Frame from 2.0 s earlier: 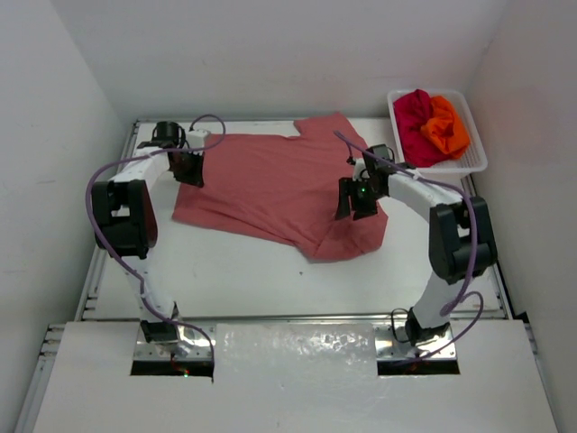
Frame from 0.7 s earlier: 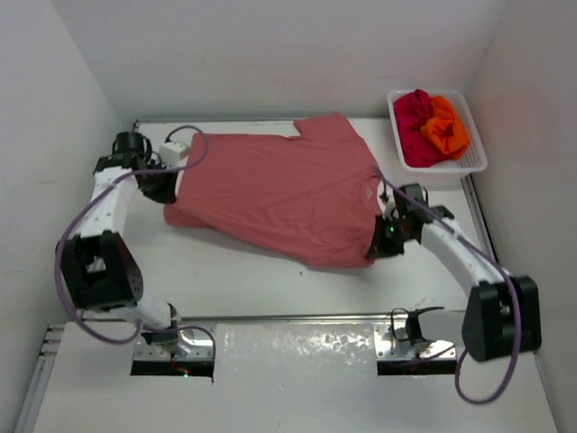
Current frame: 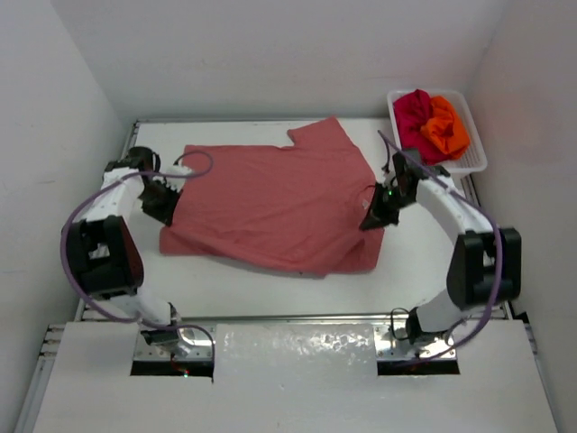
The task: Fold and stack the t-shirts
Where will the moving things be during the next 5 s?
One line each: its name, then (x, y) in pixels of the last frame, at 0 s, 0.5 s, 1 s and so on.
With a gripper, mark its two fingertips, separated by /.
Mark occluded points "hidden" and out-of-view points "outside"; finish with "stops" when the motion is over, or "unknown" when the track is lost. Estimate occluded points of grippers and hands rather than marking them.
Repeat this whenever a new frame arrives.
salmon pink t-shirt: (278, 202) (278, 190) (278, 188) (278, 188) (278, 188) (279, 195) (283, 204) stops
robot's left gripper: (170, 224)/(170, 224) (176, 203)/(176, 203) (176, 197)/(176, 197) (133, 188)/(158, 188) (162, 228)/(183, 226) (169, 229)/(169, 229) (153, 238)/(173, 241) (224, 120)/(232, 129) (342, 220)/(338, 235) (331, 233)/(325, 245) (331, 241)/(329, 245)
robot's right gripper: (360, 226)/(360, 226) (362, 188)/(362, 188) (360, 179)/(364, 181) (367, 190)/(390, 197) (359, 237)/(375, 247) (376, 246)/(376, 246) (377, 256)/(391, 263) (379, 176)/(384, 178) (359, 195)/(368, 199) (358, 198)/(365, 200) (359, 208)/(361, 209)

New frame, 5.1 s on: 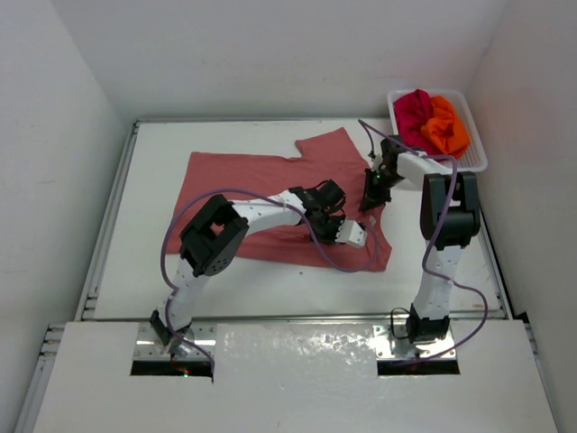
salmon pink t-shirt: (283, 206) (283, 206) (283, 206) (283, 206) (283, 206) (283, 206) (283, 206) (283, 206) (283, 227) (283, 233) (283, 234)
robot's left gripper: (331, 242)/(331, 243) (325, 231)/(325, 231) (316, 228)/(316, 228) (312, 233)/(309, 239) (302, 171)/(301, 199) (160, 227)/(183, 229) (157, 247)/(182, 247) (175, 246)/(175, 246) (166, 272)/(166, 272) (125, 204)/(152, 213) (152, 179)/(176, 176)
robot's right gripper: (360, 209)/(360, 209) (366, 204)/(366, 204) (370, 232)/(370, 232) (369, 240)/(369, 240) (367, 239)/(388, 246) (363, 260)/(381, 269) (372, 264)/(392, 272) (377, 270)/(377, 270) (390, 287)/(390, 287) (378, 192)/(402, 198) (326, 149)/(341, 155)

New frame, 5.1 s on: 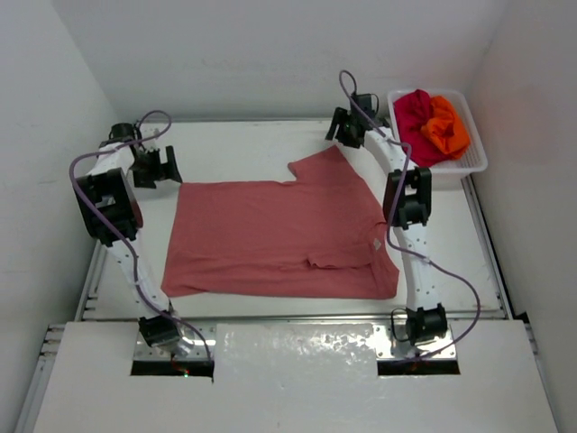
salmon pink t-shirt: (283, 234) (283, 234) (283, 234) (282, 234) (283, 249) (283, 253) stops
robot's left gripper: (159, 186)/(182, 182) (164, 189)/(187, 185) (183, 189)/(189, 188) (192, 187)/(192, 187) (182, 223)/(182, 223) (176, 216)/(176, 216) (178, 239)/(178, 239) (150, 228)/(168, 246) (275, 165)/(279, 175) (321, 227)/(328, 239) (326, 230)/(331, 237)
robot's right gripper: (327, 135)/(342, 142) (325, 141)/(340, 145) (329, 149)/(329, 149) (339, 157)/(339, 157) (362, 218)/(362, 218) (373, 227)/(373, 227) (369, 256)/(369, 256) (365, 264)/(380, 268) (362, 251)/(373, 254) (362, 265)/(369, 268) (363, 262)/(370, 265)

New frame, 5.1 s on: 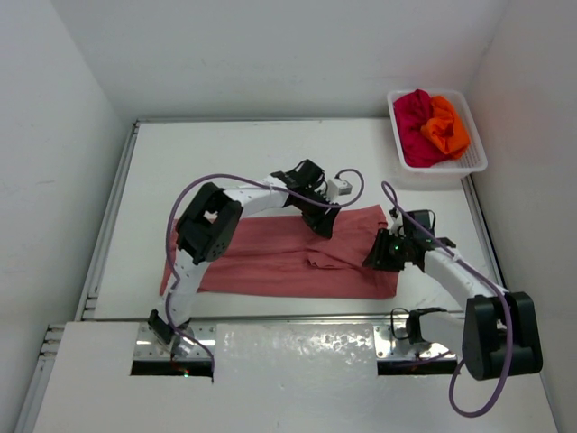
robot's left gripper: (326, 231)/(331, 237) (329, 234)/(329, 234) (331, 224)/(331, 224) (323, 232)/(323, 232) (312, 221)/(312, 221) (297, 204)/(309, 211) (299, 212)/(310, 222) (296, 231)/(307, 241) (296, 228)/(307, 240) (300, 224)/(311, 236) (316, 218)/(322, 225)
robot's right gripper: (363, 262)/(370, 265) (366, 259)/(368, 260) (371, 254)/(371, 254) (367, 255)/(367, 255) (362, 223)/(362, 223) (360, 205)/(375, 206) (362, 229)/(370, 230) (364, 231)/(365, 231) (368, 218)/(368, 218) (369, 202)/(375, 203) (370, 232)/(370, 232)

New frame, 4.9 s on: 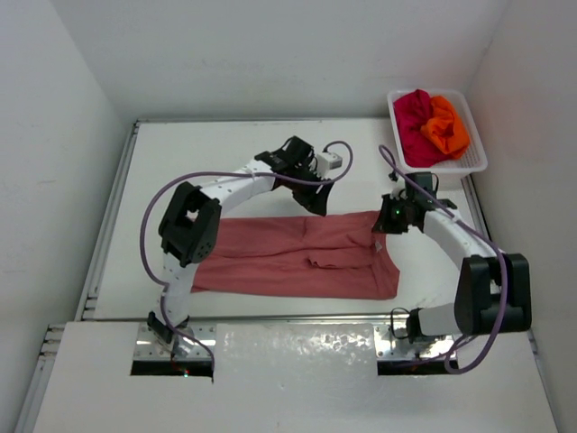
salmon pink t-shirt: (281, 256) (281, 256) (281, 256) (282, 256) (283, 255) (284, 254) (285, 253) (286, 253) (286, 253) (285, 253) (279, 237)
robot's left gripper: (318, 207)/(325, 215) (312, 233)/(317, 248) (318, 237)/(318, 255) (317, 240)/(317, 257) (319, 238)/(319, 256) (318, 237)/(318, 256) (318, 237)/(318, 256) (316, 229)/(318, 251) (284, 159)/(292, 173) (175, 215)/(194, 221) (155, 224)/(176, 227)
robot's right gripper: (372, 228)/(372, 228) (368, 212)/(373, 213) (365, 218)/(370, 219) (366, 212)/(366, 212) (366, 209)/(366, 209) (376, 192)/(379, 193) (364, 245)/(364, 245) (371, 232)/(373, 233) (391, 249)/(409, 259) (389, 281)/(395, 284) (388, 236)/(388, 236)

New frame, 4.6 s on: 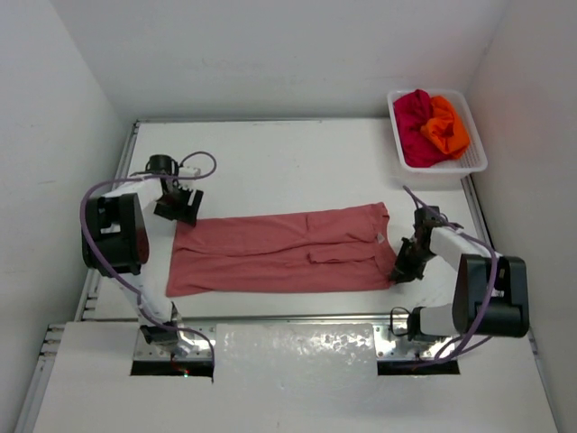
salmon pink t-shirt: (285, 253) (277, 233) (275, 228) (284, 209) (291, 201) (298, 195) (298, 195) (298, 195) (298, 195) (299, 196) (313, 207)
white plastic basket: (437, 133) (437, 131) (439, 132) (439, 133) (443, 134) stops
crimson t-shirt: (417, 129) (417, 127) (419, 129) (419, 130) (424, 130) stops
orange t-shirt: (445, 127) (446, 125) (447, 128) (447, 128) (452, 129) stops
robot's left gripper: (175, 220)/(193, 226) (148, 221)/(169, 225) (150, 223)/(171, 226) (179, 212)/(197, 220) (204, 216)/(219, 229) (206, 213)/(220, 226) (211, 203)/(225, 216) (200, 210)/(218, 218) (194, 201)/(213, 210) (201, 204)/(217, 214) (254, 247)/(251, 270)
robot's right gripper: (390, 279)/(391, 279) (384, 212)/(384, 212) (359, 171)/(359, 171) (353, 141)/(353, 141) (372, 129)/(372, 129) (363, 125)/(383, 134) (308, 175)/(327, 178) (307, 264)/(320, 267) (280, 264)/(290, 269) (288, 271)/(288, 271) (330, 292)/(330, 292)

